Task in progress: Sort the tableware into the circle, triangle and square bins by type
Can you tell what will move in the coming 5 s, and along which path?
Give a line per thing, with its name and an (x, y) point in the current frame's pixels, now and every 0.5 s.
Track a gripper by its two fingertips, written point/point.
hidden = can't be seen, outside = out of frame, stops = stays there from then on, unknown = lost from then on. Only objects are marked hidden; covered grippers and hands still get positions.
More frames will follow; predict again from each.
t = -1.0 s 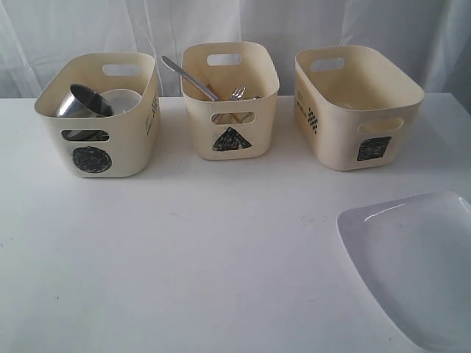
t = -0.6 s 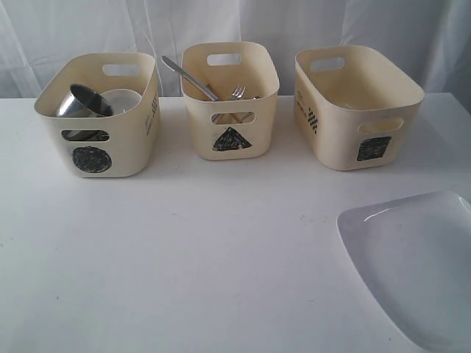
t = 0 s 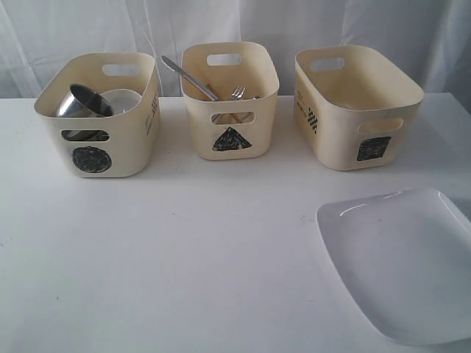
white square plate: (411, 264) (399, 244) (387, 225) (364, 190) (360, 103) (373, 14) (381, 39) (361, 82) stops
cream bin with square label: (357, 107) (357, 107) (357, 107) (352, 101) (349, 98) stops
black gripper: outside outside (456, 220)/(458, 229) (440, 189)/(444, 198) (436, 106)/(441, 115) (445, 20)/(450, 30) (440, 10)/(446, 23) (419, 31)/(431, 44) outside outside outside

